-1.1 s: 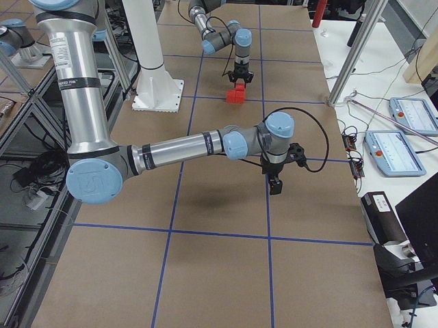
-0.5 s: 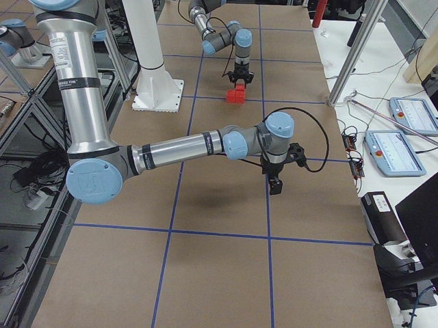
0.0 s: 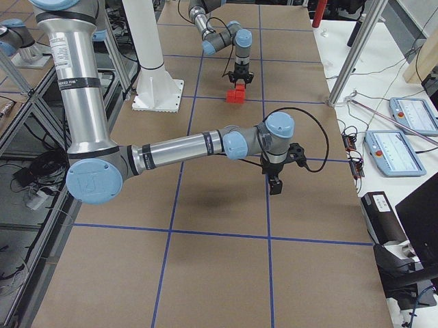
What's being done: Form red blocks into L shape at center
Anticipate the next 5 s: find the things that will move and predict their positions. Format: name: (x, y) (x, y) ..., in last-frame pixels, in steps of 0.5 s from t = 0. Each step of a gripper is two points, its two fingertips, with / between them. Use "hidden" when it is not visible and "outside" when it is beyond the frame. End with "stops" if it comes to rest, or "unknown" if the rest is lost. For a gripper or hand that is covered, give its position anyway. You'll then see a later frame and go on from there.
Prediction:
robot's left gripper: (243, 89)/(234, 89) (243, 89)/(234, 89) (242, 90)/(234, 89) (242, 90)/(233, 89) (242, 90)/(233, 89) (243, 90)/(233, 89) (245, 88)/(234, 87) (248, 81)/(238, 81) (264, 67)/(252, 69) (280, 42)/(267, 46) (272, 14)/(264, 20)

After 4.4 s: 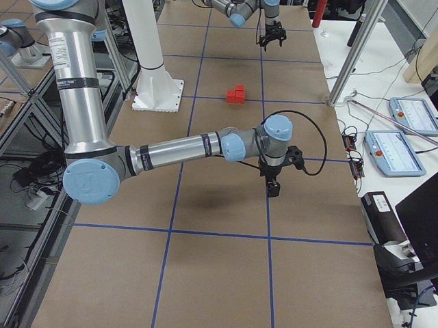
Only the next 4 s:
robot's left gripper: (278, 48)/(264, 52) (276, 19)/(267, 25) outside/(252, 6) outside stops
robot's right gripper: (263, 177)/(270, 196) (262, 177)/(269, 197) (261, 181)/(268, 200) (261, 185)/(268, 206) (261, 187)/(266, 208) stops

